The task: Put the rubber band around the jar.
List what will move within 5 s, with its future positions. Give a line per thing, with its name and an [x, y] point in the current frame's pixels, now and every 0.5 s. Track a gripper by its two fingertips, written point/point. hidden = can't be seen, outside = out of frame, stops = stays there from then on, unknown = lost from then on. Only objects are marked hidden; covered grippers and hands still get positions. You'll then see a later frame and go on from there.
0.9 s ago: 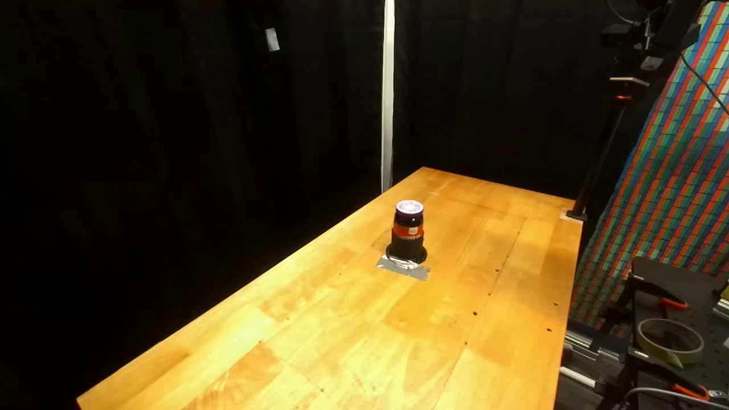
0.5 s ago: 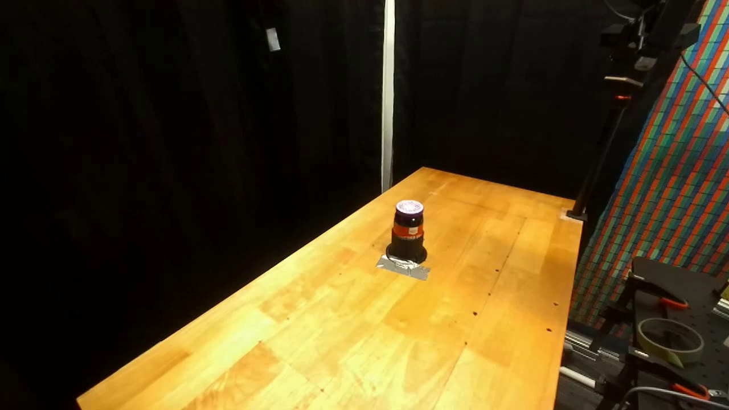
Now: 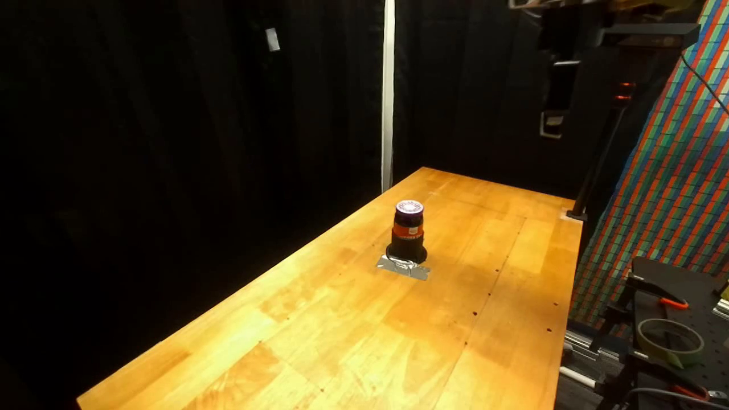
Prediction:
thin rubber band: [556, 126] [448, 158] [403, 179] [402, 195] [403, 203] [404, 207] [407, 212] [414, 214] [416, 215] [414, 215] [409, 215]
gripper: [546, 123]/[547, 139] [450, 154]/[437, 169] [411, 175]/[395, 188] [410, 191]/[395, 204] [410, 204]/[396, 216] [410, 211]/[396, 223] [414, 211]/[401, 223] [431, 212]/[419, 225] [439, 215]/[429, 224] [440, 211]/[438, 213] [419, 193]/[418, 193]

